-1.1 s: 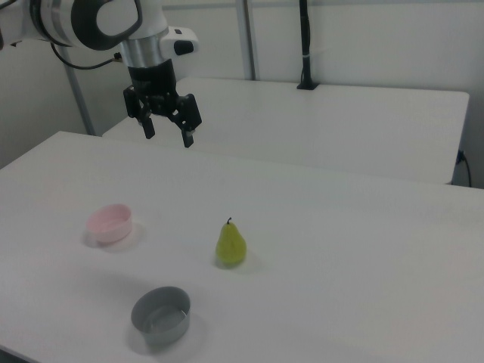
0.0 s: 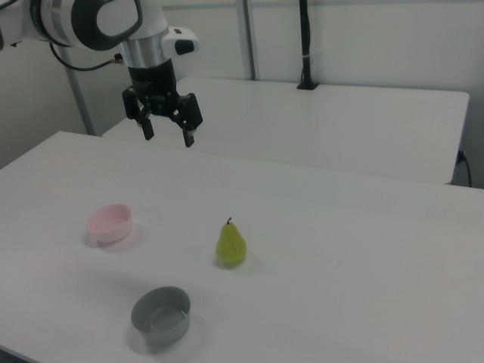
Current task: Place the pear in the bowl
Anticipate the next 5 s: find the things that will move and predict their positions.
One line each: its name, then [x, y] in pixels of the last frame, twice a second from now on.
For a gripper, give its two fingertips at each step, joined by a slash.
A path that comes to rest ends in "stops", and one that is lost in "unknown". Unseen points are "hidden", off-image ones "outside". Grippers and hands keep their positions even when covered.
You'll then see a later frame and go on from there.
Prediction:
green pear: [231, 245] [231, 245] [231, 245] [231, 245] [231, 245] [230, 241] [226, 229] [207, 197] [183, 162] [160, 147] [123, 155]
gripper: [189, 145]/[152, 139] [208, 156]/[166, 156] [236, 197]/[196, 196] [247, 226]/[211, 222] [245, 244]/[210, 239] [244, 251]/[218, 247] [243, 242]/[218, 239] [224, 205]/[198, 202] [197, 167]/[169, 163] [175, 154]/[147, 150] [131, 159]/[105, 155]

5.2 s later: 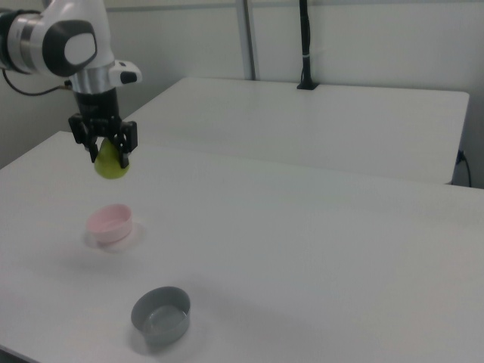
green pear: [110, 158] [100, 186] [105, 200] [110, 213] stops
gripper: [124, 166]/[98, 162] [111, 194]/[88, 189] [117, 210]/[95, 205] [122, 219]/[101, 214] [122, 219]/[98, 214] [123, 205]/[96, 197] [130, 181]/[103, 173] [144, 161]/[118, 151] [164, 153]/[134, 144] [175, 148]/[140, 141] [174, 147]/[138, 140]

